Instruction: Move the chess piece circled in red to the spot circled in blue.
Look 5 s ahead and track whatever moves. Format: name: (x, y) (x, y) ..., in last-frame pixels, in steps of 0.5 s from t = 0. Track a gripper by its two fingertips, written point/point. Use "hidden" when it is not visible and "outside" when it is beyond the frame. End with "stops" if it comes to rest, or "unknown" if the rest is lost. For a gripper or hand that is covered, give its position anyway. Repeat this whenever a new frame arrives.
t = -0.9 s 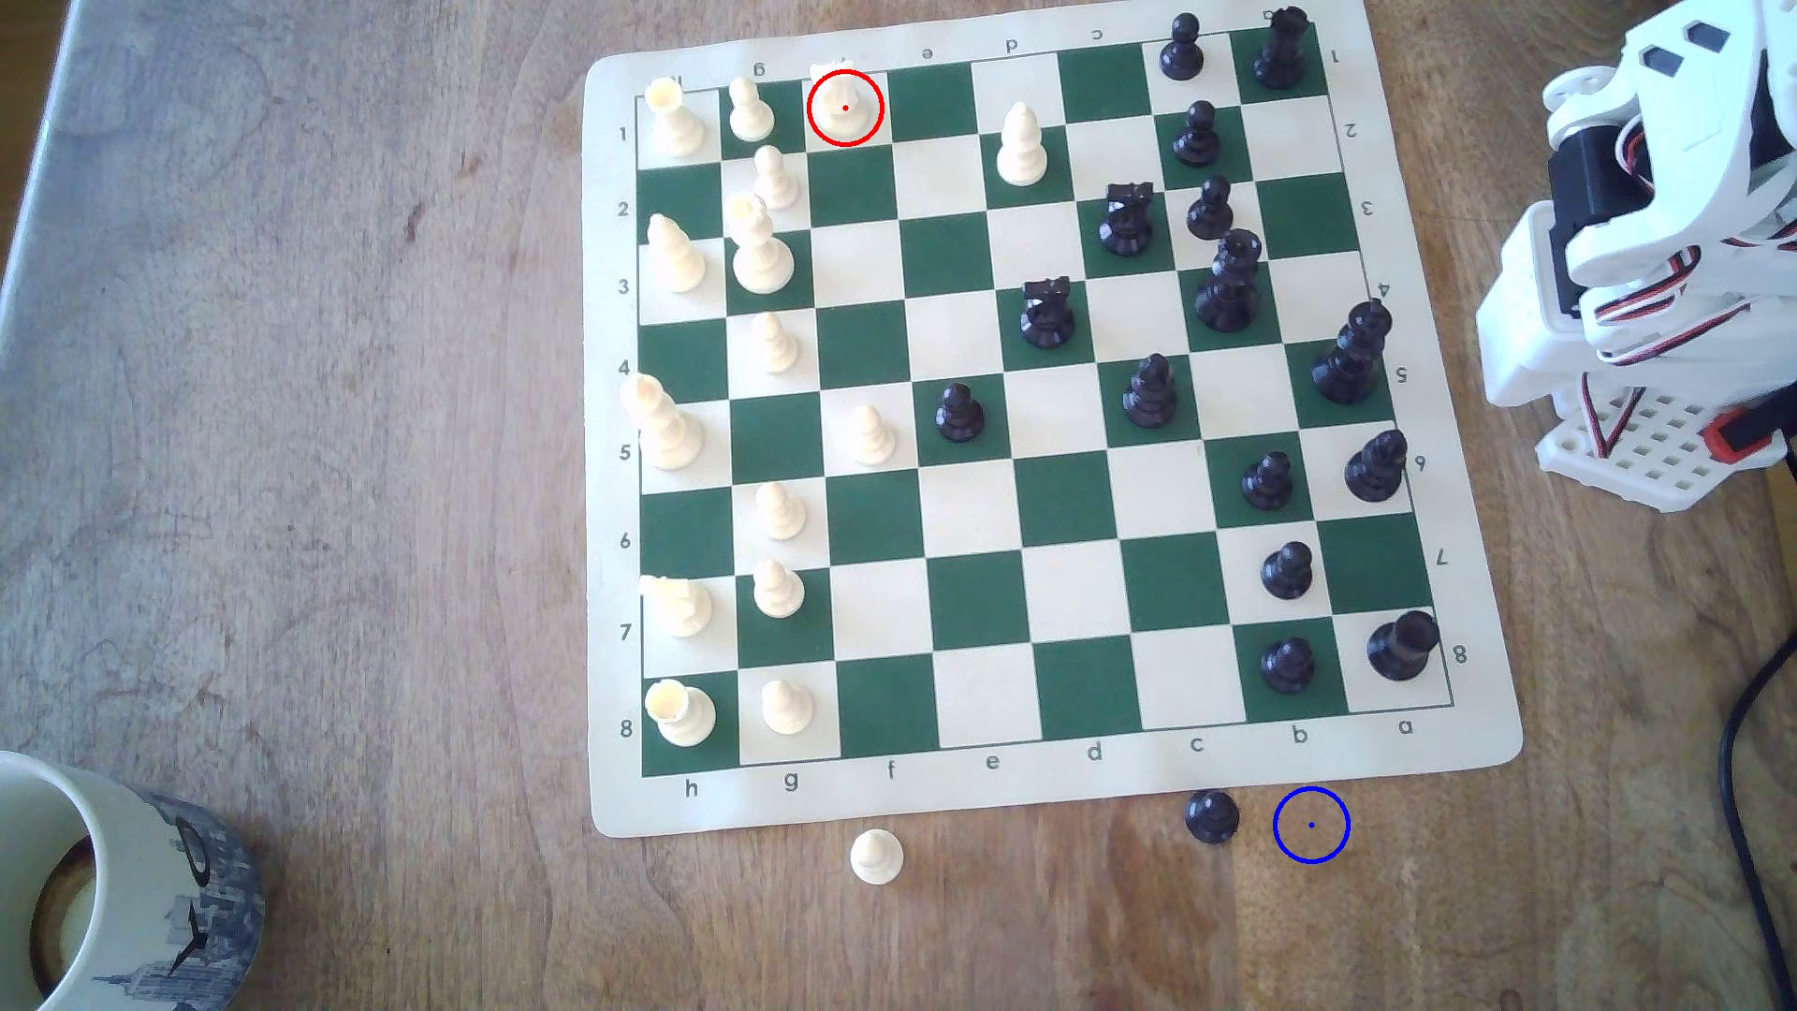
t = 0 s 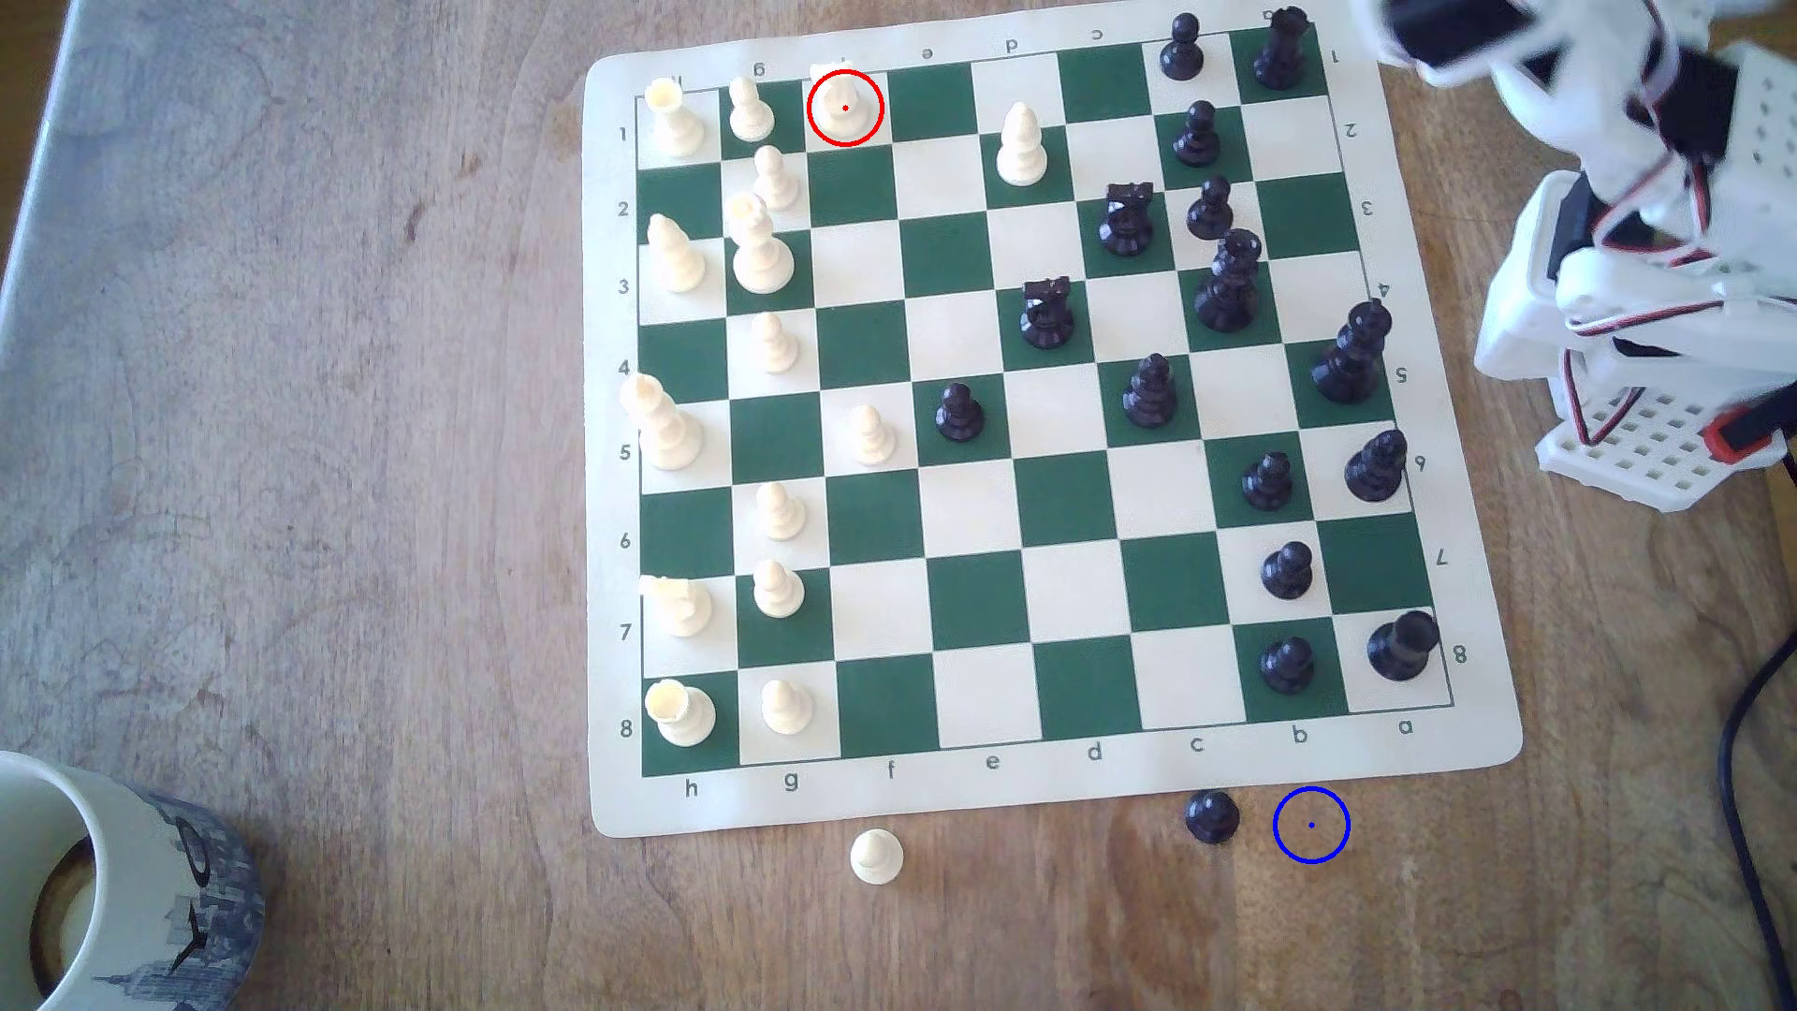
white chess knight: (840, 101) (840, 101) (840, 101) (840, 101) (840, 101) (840, 101) (838, 100) (855, 79) (949, 153) (1116, 408) (1283, 663)
gripper: outside outside outside (839, 53)/(842, 12) (834, 84)/(838, 44) (825, 87)/(830, 50) (827, 108)/(830, 81) (834, 111)/(835, 105) (932, 113)/(933, 106) (1210, 380)/(1207, 372) (1317, 672)/(1310, 665)

